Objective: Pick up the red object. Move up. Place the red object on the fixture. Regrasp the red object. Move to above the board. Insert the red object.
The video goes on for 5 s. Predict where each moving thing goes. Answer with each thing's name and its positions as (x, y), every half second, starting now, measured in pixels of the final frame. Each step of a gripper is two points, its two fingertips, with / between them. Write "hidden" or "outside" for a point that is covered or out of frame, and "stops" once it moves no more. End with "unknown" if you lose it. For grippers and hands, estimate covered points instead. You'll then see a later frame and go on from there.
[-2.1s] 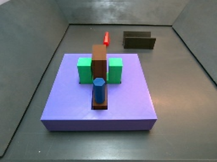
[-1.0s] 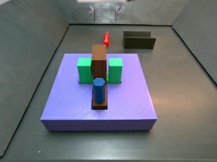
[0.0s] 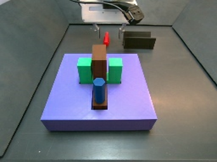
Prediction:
red peg: (106, 39) (106, 39) (106, 39) (106, 39) (105, 39) (105, 38) (106, 38) (106, 32) (111, 25) (119, 20) (128, 15)
gripper: (119, 38)/(100, 38) (118, 43)/(98, 42) (116, 44)/(97, 43) (115, 44)/(96, 44) (110, 44)/(101, 44) (109, 44)/(100, 44) (110, 42)/(102, 42) (110, 35)/(101, 35) (112, 31)/(103, 31) (123, 22)/(114, 21) (134, 17)/(124, 17)

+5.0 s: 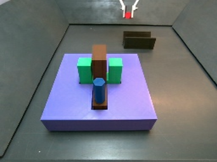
red peg: (128, 15) (133, 17) (135, 20) (135, 22) (137, 26) (140, 31) (141, 33) stops
gripper: (134, 17)/(124, 17) (140, 16)/(129, 16) (140, 21)/(130, 19) (140, 23)/(130, 20) (142, 28)/(132, 25) (145, 33)/(136, 31) (147, 35)/(137, 33) (147, 36)/(138, 34) (156, 29)/(134, 25) (169, 10)/(144, 6) (174, 9)/(151, 5)

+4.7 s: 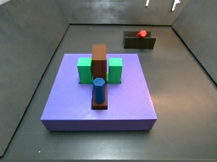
gripper: (172, 10)/(148, 6) (175, 9)/(153, 5) (176, 7)/(155, 4) (177, 6)/(156, 5) (178, 7)/(154, 8) (167, 8)/(144, 9) (165, 14)/(142, 15) (162, 20)/(140, 19) (158, 22)/(136, 22) (155, 29)/(133, 29) (152, 34)/(132, 33)

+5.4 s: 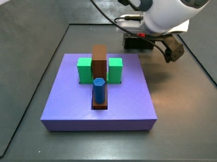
gripper: (151, 35)/(130, 34) (145, 36)/(133, 36) (145, 35)/(136, 35) (145, 34)/(136, 34) (145, 34)/(136, 34) outside outside outside outside outside outside

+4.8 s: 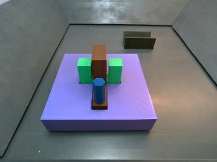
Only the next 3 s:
red peg: hidden (114, 4) (108, 31) (101, 38) (102, 46) (103, 51) (103, 53)
gripper: outside outside (115, 32)/(101, 30) (108, 39)/(94, 36) (108, 46)/(95, 44) (109, 51)/(96, 49) (107, 52)/(94, 51)

